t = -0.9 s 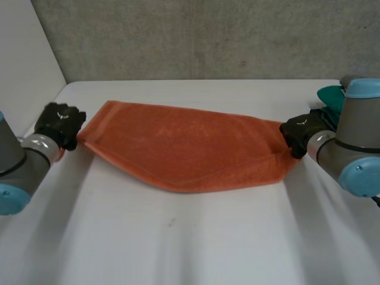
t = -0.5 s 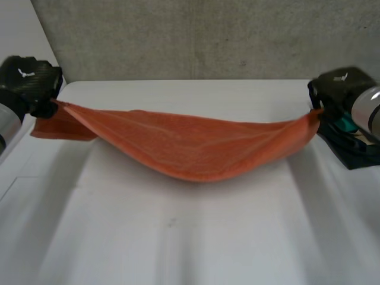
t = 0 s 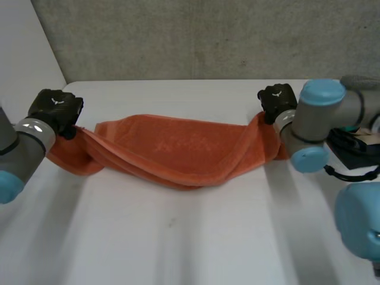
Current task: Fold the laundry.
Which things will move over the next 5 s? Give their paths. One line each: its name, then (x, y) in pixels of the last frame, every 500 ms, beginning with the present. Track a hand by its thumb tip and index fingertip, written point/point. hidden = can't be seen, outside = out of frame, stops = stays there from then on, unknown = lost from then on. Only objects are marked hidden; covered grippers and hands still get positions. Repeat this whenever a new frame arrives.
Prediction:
orange towel: (170, 150) (172, 150) (171, 147) (178, 155) (198, 158) (188, 138) (181, 126) (187, 135) (190, 124) (183, 82) (182, 75)
left black-gloved robot hand: (71, 136)/(78, 118) (76, 127)/(83, 111) (69, 135)/(78, 118) (64, 153)/(79, 136) (71, 132)/(88, 117) (85, 130)/(96, 114) (88, 128)/(95, 110) (78, 152)/(92, 135) (72, 107)/(85, 90) (58, 54)/(66, 38) (55, 85)/(63, 67)
right black-gloved robot hand: (268, 122)/(263, 107) (282, 137)/(265, 106) (289, 141)/(272, 117) (304, 153)/(285, 137) (315, 138)/(297, 124) (291, 152)/(276, 137) (276, 158)/(264, 141) (299, 171)/(283, 155) (318, 119)/(306, 101) (322, 64)/(314, 44) (318, 92)/(308, 74)

